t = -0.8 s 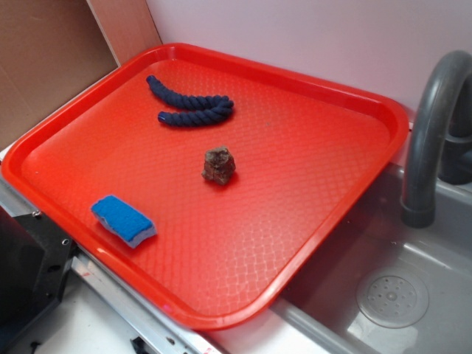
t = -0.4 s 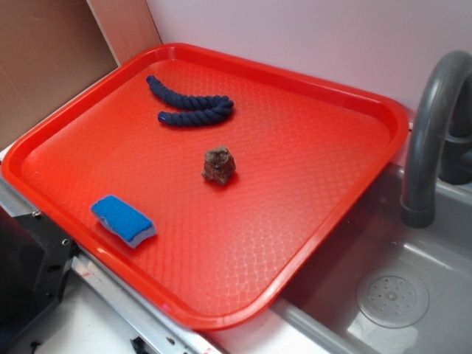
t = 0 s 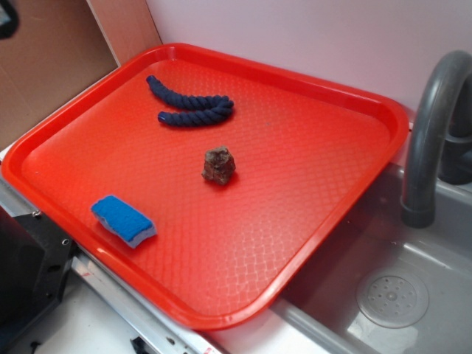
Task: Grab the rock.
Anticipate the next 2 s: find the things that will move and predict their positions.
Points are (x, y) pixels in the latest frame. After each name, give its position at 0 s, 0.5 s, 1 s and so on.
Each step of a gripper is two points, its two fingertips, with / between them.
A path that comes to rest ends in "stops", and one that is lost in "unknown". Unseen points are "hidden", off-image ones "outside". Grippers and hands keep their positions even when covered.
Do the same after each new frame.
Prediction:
brown rock: (219, 165) (219, 165) (219, 165) (219, 165) (210, 154)
robot's right gripper: outside/(27, 16) (158, 20)/(135, 69) (233, 117)/(198, 155) (235, 153)/(202, 190) (230, 158)/(210, 189)

